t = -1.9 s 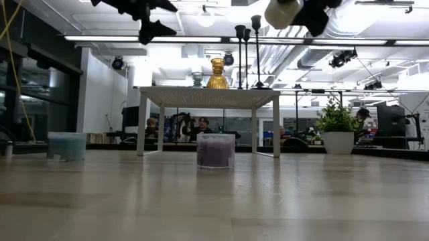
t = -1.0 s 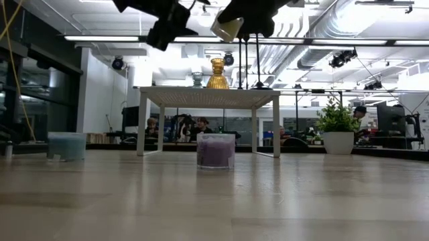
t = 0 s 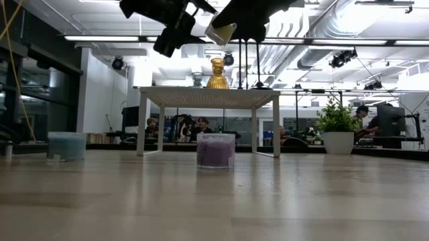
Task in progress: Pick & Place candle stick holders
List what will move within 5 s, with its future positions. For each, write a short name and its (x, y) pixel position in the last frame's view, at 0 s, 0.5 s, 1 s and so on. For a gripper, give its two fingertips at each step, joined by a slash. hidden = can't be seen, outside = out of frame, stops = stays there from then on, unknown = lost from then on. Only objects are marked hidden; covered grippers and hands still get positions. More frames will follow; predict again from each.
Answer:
cream candle in glass: (221, 29) (218, 29) (219, 31) (219, 32) (219, 32) (219, 33) (204, 38) (191, 53) (192, 72) (193, 82) (193, 86)
robot's left gripper: (205, 40)/(217, 14) (205, 41)/(217, 15) (209, 45)/(220, 19) (211, 39)/(219, 20) (211, 39)/(218, 20) (211, 39)/(219, 20) (206, 41)/(213, 23) (179, 63)/(187, 49) (187, 79)/(195, 66) (186, 87)/(195, 74) (188, 93)/(197, 81)
robot's right gripper: (214, 26)/(219, 37) (212, 24)/(217, 36) (212, 25)/(217, 37) (214, 29)/(219, 40) (214, 27)/(219, 39) (216, 27)/(221, 42) (242, 32)/(245, 48) (260, 37)/(262, 52) (263, 41)/(266, 55) stops

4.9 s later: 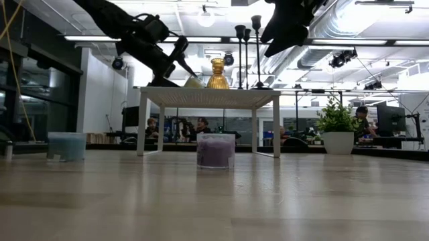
cream candle in glass: (193, 86) (192, 86) (193, 86) (194, 86) (187, 85) (184, 86) (183, 86) (183, 86) (186, 86) (190, 86) (195, 86)
robot's left gripper: (187, 92)/(196, 79) (187, 96)/(196, 83) (188, 94)/(197, 80) (187, 95)/(200, 74) (178, 88)/(190, 67) (172, 92)/(185, 72) (171, 80)/(180, 58) (160, 89)/(162, 85) (167, 88)/(167, 88) (178, 87)/(178, 87) (186, 89)/(186, 89)

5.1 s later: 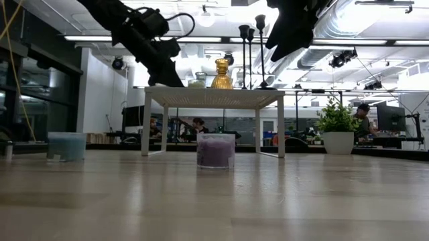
robot's left gripper: (184, 88)/(184, 88) (150, 70)/(150, 70) (121, 68)/(121, 68) (104, 54)/(104, 54) (98, 78)/(97, 78) (64, 102)/(52, 86) (67, 112)/(53, 99) (77, 127)/(61, 121) (75, 139)/(56, 136) (77, 141)/(58, 139) (78, 144)/(62, 142)
robot's right gripper: (268, 48)/(273, 60) (272, 51)/(276, 63) (279, 53)/(281, 65) (286, 57)/(287, 68) stops

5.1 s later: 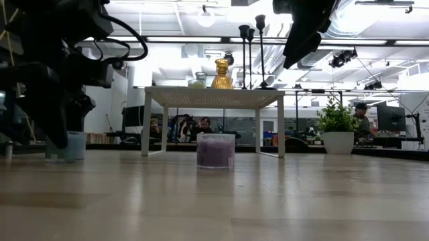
blue candle in glass: (66, 146) (65, 134) (111, 67) (151, 58) (172, 66) (178, 82) (178, 84) (179, 87) stops
robot's left gripper: (78, 144)/(63, 142) (78, 132)/(64, 128) (118, 72)/(118, 60) (160, 54)/(166, 46) (173, 73)/(183, 69) (177, 83)/(186, 81) (175, 86)/(185, 84) (177, 93)/(187, 91) stops
robot's right gripper: (286, 56)/(286, 68) (286, 56)/(286, 68) (286, 56)/(285, 67) (285, 56)/(285, 67) (285, 56)/(286, 68) (309, 60)/(305, 75) (317, 40)/(312, 66) (321, 53)/(316, 82) (328, 58)/(323, 86) (337, 70)/(331, 97) (338, 83)/(328, 99)

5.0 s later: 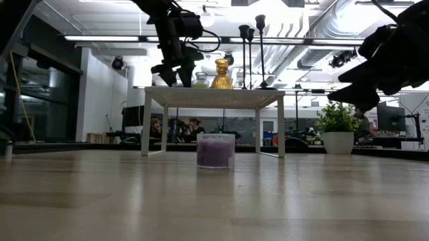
robot's left gripper: (177, 95)/(187, 93) (177, 95)/(187, 93) (177, 88)/(190, 86) (164, 77)/(177, 72) (161, 61)/(176, 53) (175, 43)/(192, 34) (177, 67)/(192, 54) (174, 103)/(168, 91) (186, 124)/(169, 123) (205, 138)/(194, 141) (220, 141)/(219, 146)

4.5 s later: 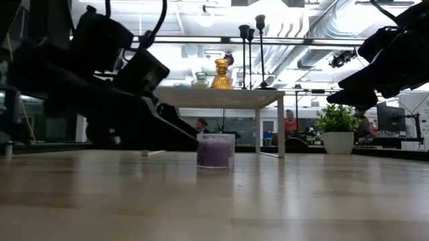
purple candle in glass: (216, 151) (216, 151) (216, 151) (216, 151) (217, 146) (212, 102) (194, 71) (184, 69) (183, 77) (183, 82) (184, 82)
robot's left gripper: (205, 138)/(194, 141) (220, 141)/(219, 146) (228, 147)/(227, 151) (228, 147)/(228, 151) (229, 146)/(228, 149) (222, 102)/(228, 99) (196, 65)/(207, 61) (183, 70)/(196, 69) (181, 82)/(193, 81) (183, 86)/(197, 84) (181, 85)/(198, 84)

